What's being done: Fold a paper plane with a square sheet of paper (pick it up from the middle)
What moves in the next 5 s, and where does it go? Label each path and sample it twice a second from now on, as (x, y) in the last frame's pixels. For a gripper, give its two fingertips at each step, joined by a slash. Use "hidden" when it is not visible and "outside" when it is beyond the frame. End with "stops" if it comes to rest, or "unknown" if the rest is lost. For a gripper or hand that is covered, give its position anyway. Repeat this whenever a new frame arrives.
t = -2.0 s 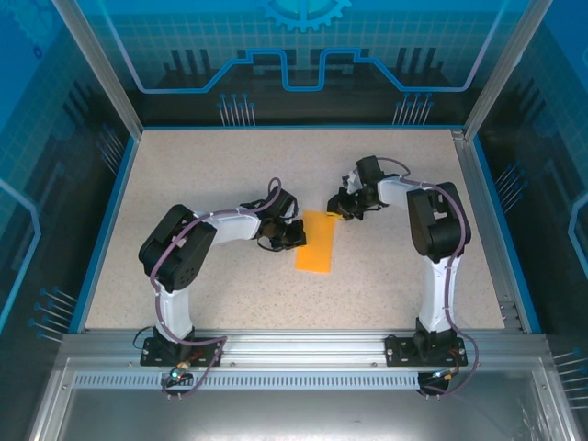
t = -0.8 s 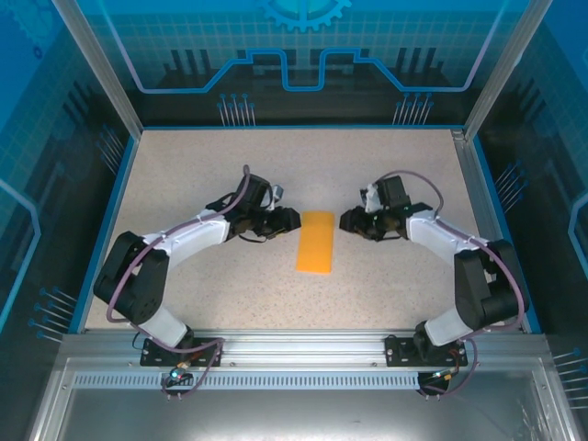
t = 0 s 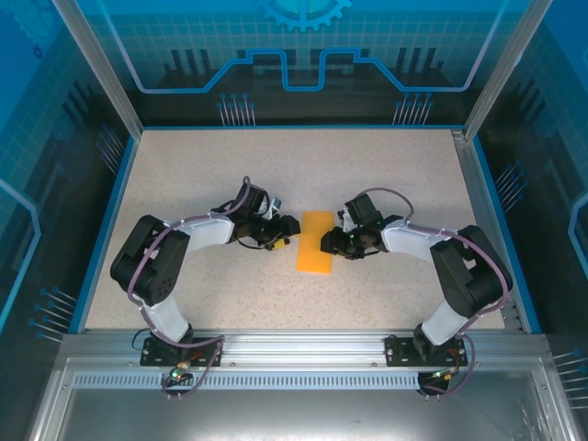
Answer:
robot's left gripper: (289, 242)/(301, 234) (293, 241)/(306, 233) (295, 244)/(307, 237) (295, 247)/(309, 240) (295, 248)/(310, 241) (295, 248)/(310, 241) (297, 248)/(310, 242) (296, 248)/(310, 242) (297, 252)/(311, 245) stops

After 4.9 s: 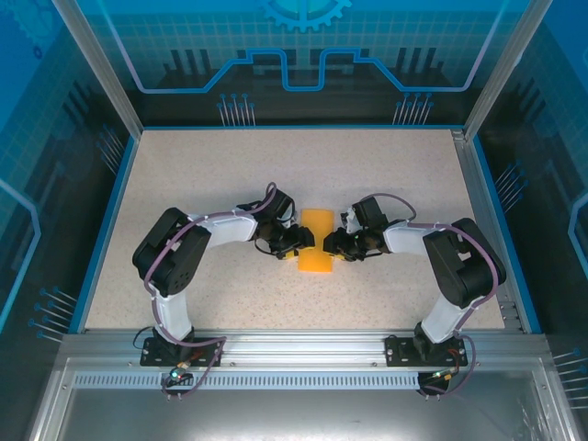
robot's right gripper: (324, 250)/(331, 254) (324, 250)/(331, 254) (324, 250)/(331, 254) (324, 250)/(331, 253) (323, 249)/(331, 253) (334, 245)/(346, 250) (337, 248)/(351, 253) (314, 267)/(332, 262) (289, 273)/(307, 260) (294, 271)/(305, 263) (302, 264)/(304, 263)

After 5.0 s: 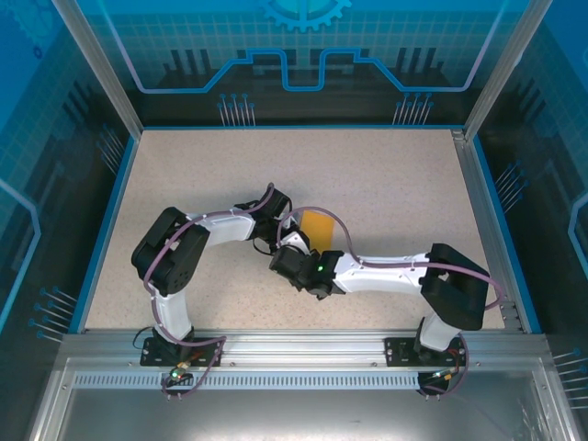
robot's left gripper: (303, 254)/(309, 252) (281, 248)/(300, 239) (292, 260)/(300, 257) (301, 269)/(307, 267) (298, 270)/(303, 269) (292, 267)/(298, 266) stops
robot's right gripper: (302, 264)/(304, 263) (318, 258)/(319, 258) (327, 252)/(329, 251) (327, 252)/(329, 252) (326, 250)/(327, 250) (322, 248)/(323, 248) stops

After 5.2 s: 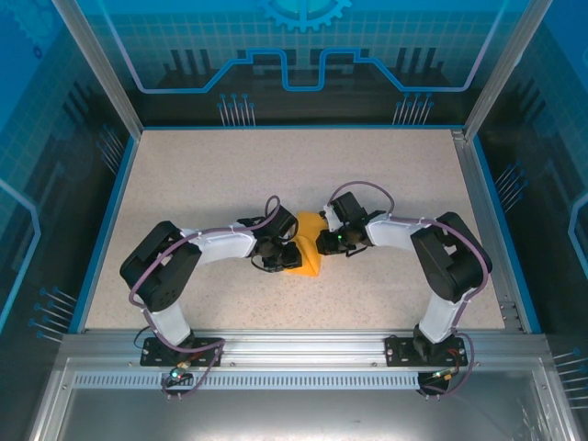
robot's left gripper: (291, 267)/(297, 265) (287, 256)/(293, 254) (301, 241)/(304, 239) (306, 241)/(309, 239) (305, 247)/(308, 244) stops
robot's right gripper: (319, 249)/(321, 249) (319, 248)/(321, 248) (319, 248)/(321, 248) (319, 248)/(321, 248) (319, 248)/(321, 248) (320, 235)/(331, 235) (305, 258)/(306, 258) (305, 265)/(307, 265) (307, 266)/(310, 266) (309, 265)/(311, 266) (311, 268)/(314, 269)

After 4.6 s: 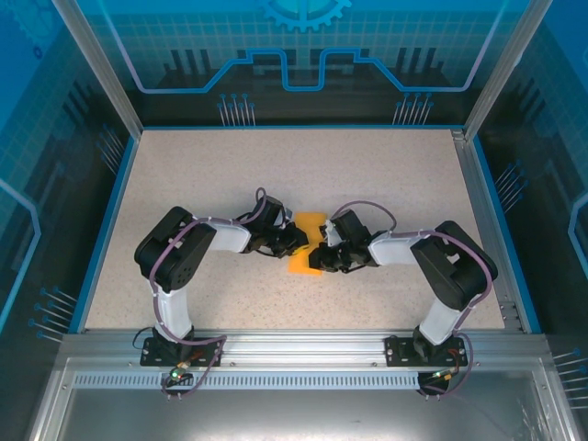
robot's left gripper: (306, 247)/(308, 245) (306, 248)/(309, 246) (306, 248)/(309, 246) (306, 248)/(309, 246) (306, 248)/(311, 245) (309, 249)/(313, 247) (308, 250)/(309, 250) (304, 249)/(305, 248) (296, 241)/(297, 240) (291, 227)/(294, 226) (304, 251)/(305, 250)
robot's right gripper: (309, 265)/(312, 266) (312, 269)/(315, 270) (320, 277)/(323, 278) (310, 259)/(311, 259) (312, 266)/(312, 266) stops

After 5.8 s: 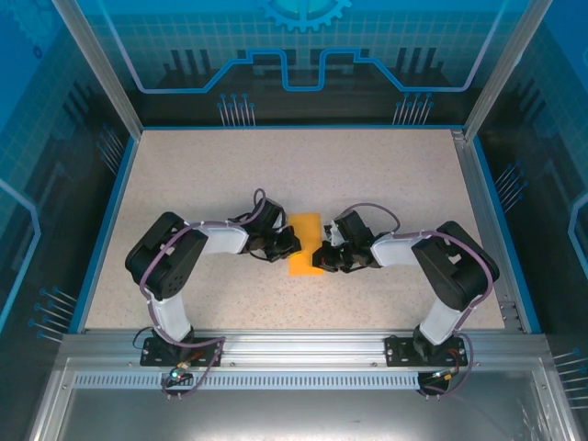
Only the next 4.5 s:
robot's left gripper: (298, 251)/(299, 250) (291, 245)/(292, 245) (283, 236)/(284, 235) (299, 246)/(300, 246) stops
robot's right gripper: (313, 265)/(313, 265) (313, 265)/(313, 265) (313, 265)/(313, 265) (314, 266)/(314, 266) (308, 257)/(310, 257) (305, 259)/(306, 259) (316, 270)/(318, 271) (331, 278)/(336, 279) (326, 261)/(333, 264) (322, 261)/(327, 264)

